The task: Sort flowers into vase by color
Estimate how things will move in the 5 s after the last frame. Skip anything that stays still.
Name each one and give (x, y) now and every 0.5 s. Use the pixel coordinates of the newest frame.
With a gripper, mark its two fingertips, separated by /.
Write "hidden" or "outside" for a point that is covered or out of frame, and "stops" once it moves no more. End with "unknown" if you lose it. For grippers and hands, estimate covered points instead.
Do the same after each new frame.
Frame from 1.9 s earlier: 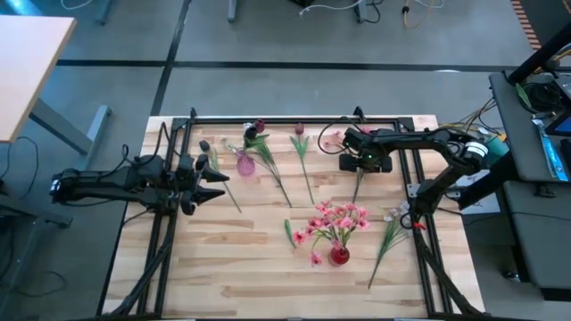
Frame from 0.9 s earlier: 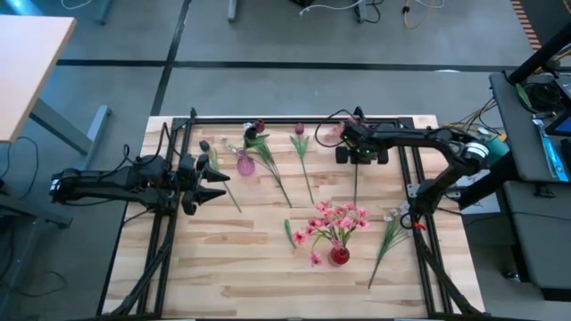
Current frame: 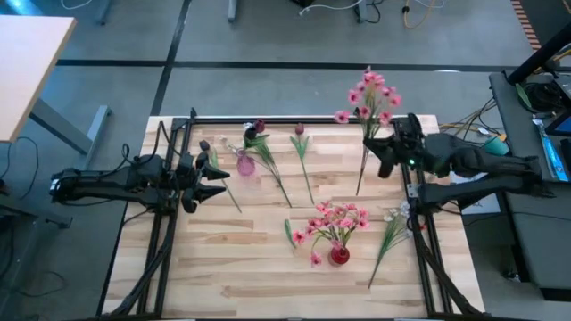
pink blossom sprig: (368, 107) (390, 142) (397, 192) (387, 225) (379, 235) (378, 237) (377, 238) (373, 240) (367, 241) (360, 243) (354, 243)
robot's left gripper: (230, 176)/(227, 189) (233, 174)/(230, 186) (242, 184)/(237, 197) (258, 217)/(254, 235) (287, 239)/(285, 257) (313, 240)/(315, 263) (326, 245)/(331, 271) (336, 246)/(342, 271) (339, 241)/(346, 263) stops
robot's right gripper: (362, 141)/(363, 141) (374, 170)/(374, 169) (381, 220)/(381, 220) (361, 240)/(361, 240) (356, 242)/(356, 242) (356, 244)/(356, 243) (356, 244)/(356, 244) (354, 246)/(354, 246) (353, 247)/(353, 247) (351, 248)/(351, 248) (348, 251)/(348, 251)

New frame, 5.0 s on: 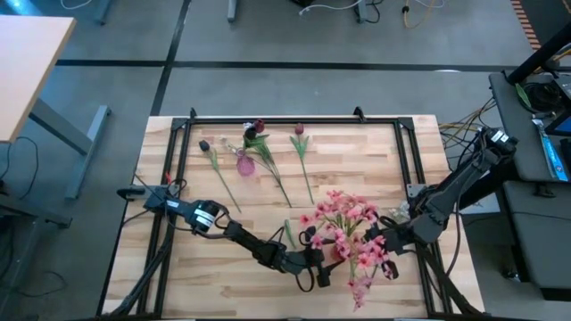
pink blossom sprig: (354, 243) (352, 244) (344, 251) (347, 255) (350, 259) (351, 261) (352, 261) (352, 261) (352, 261) (355, 260) (358, 259)
robot's left gripper: (340, 241)/(345, 259) (340, 241)/(345, 259) (339, 241)/(345, 258) (339, 241)/(345, 258) (339, 241)/(344, 259) (338, 239)/(345, 260) (333, 239)/(340, 260) (300, 230)/(306, 253) (244, 212)/(257, 226) (216, 201)/(233, 208) (217, 195)/(234, 199)
robot's right gripper: (348, 251)/(348, 251) (347, 250)/(346, 246) (352, 252)/(347, 236) (355, 249)/(351, 233) (359, 254)/(354, 235) (361, 254)/(357, 237) (366, 247)/(363, 231) (366, 245)/(365, 230) (376, 241)/(380, 230) (376, 241)/(381, 231) (379, 244)/(383, 234)

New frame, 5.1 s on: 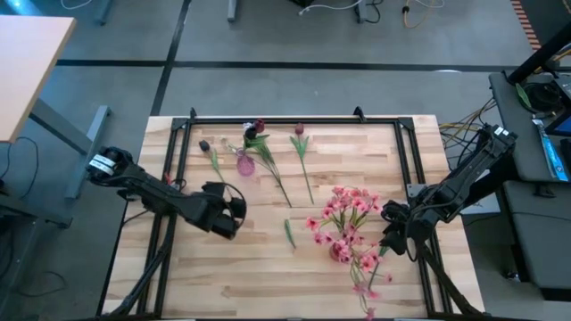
white blossom sprig: (263, 155) (263, 155) (263, 155) (263, 155) (263, 155) (263, 155) (273, 149) (284, 142) (304, 143) (340, 154) (376, 165)
robot's left gripper: (220, 196)/(237, 199) (249, 196)/(264, 200) (264, 188)/(280, 192) (269, 183)/(284, 184) (272, 183)/(288, 184) (275, 182)/(289, 184) (281, 183)/(282, 183) (284, 183)/(285, 183) (279, 172)/(279, 172) (291, 179)/(291, 179) (302, 206)/(302, 207)
robot's right gripper: (379, 244)/(384, 234) (379, 244)/(384, 234) (379, 245)/(383, 234) (380, 246)/(384, 234) (382, 247)/(385, 236) (382, 248)/(385, 236) (382, 248)/(385, 236) (382, 248)/(384, 236) (380, 245)/(382, 233) (372, 230)/(374, 216) (375, 185)/(381, 168)

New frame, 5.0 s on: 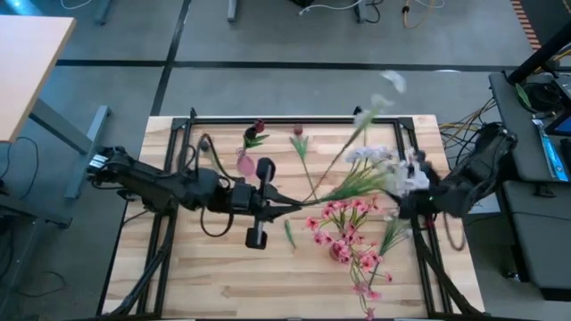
white blossom sprig: (376, 165) (375, 156) (374, 147) (380, 156) (386, 152) (388, 162) (435, 136) (417, 144) (410, 182) (413, 202) (413, 202)
robot's left gripper: (302, 206)/(302, 207) (304, 205)/(304, 206) (310, 193)/(310, 194) (318, 199)/(318, 199) (321, 197)/(321, 198) (320, 193)/(320, 201) (295, 190)/(294, 211) (284, 217)/(283, 236) (306, 236)/(305, 254) (323, 239)/(325, 264) (333, 240)/(336, 266)
robot's right gripper: (375, 185)/(381, 168) (376, 183)/(382, 158) (350, 225)/(351, 192) (327, 200)/(333, 166) (326, 193)/(327, 178) (333, 189)/(333, 188) (383, 147)/(383, 147) (377, 182)/(377, 182) (378, 205)/(378, 205) (376, 224)/(376, 224) (376, 225)/(376, 225)

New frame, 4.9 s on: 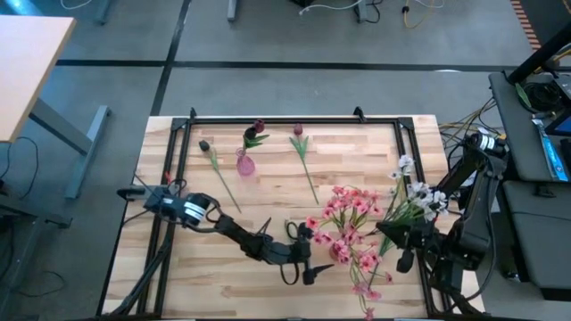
white blossom sprig: (413, 202) (412, 202) (412, 202) (412, 202) (412, 203) (411, 205) (409, 216) (413, 224) (408, 225) (407, 226) (401, 226)
robot's left gripper: (331, 240)/(334, 266) (334, 236)/(338, 261) (337, 236)/(342, 261) stops
robot's right gripper: (376, 225)/(376, 225) (376, 226)/(376, 226) (375, 226)/(376, 226) (375, 226)/(375, 226) (375, 227)/(375, 226) (375, 228)/(375, 227) (373, 240)/(373, 240) (373, 242)/(373, 242) (367, 243)/(367, 242) stops

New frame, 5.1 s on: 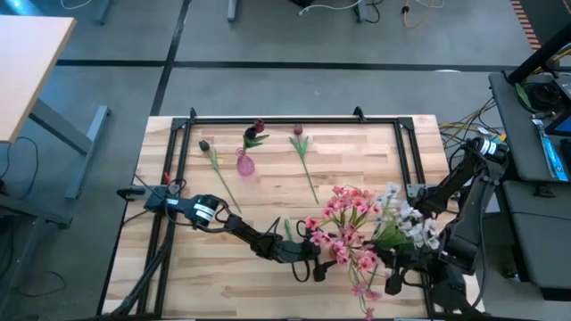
white blossom sprig: (400, 226) (396, 228) (392, 230) (383, 229) (375, 227) (367, 226) (362, 224) (363, 224) (370, 225) (365, 230) (357, 236)
robot's right gripper: (362, 243)/(362, 243) (357, 245)/(357, 245) (357, 246)/(357, 246) (348, 246)/(349, 246) (347, 247)/(348, 246) (347, 252)/(349, 242) (348, 247)/(348, 247) (348, 246)/(348, 246) (349, 244)/(349, 244) (349, 246)/(349, 245) (347, 254)/(349, 244)

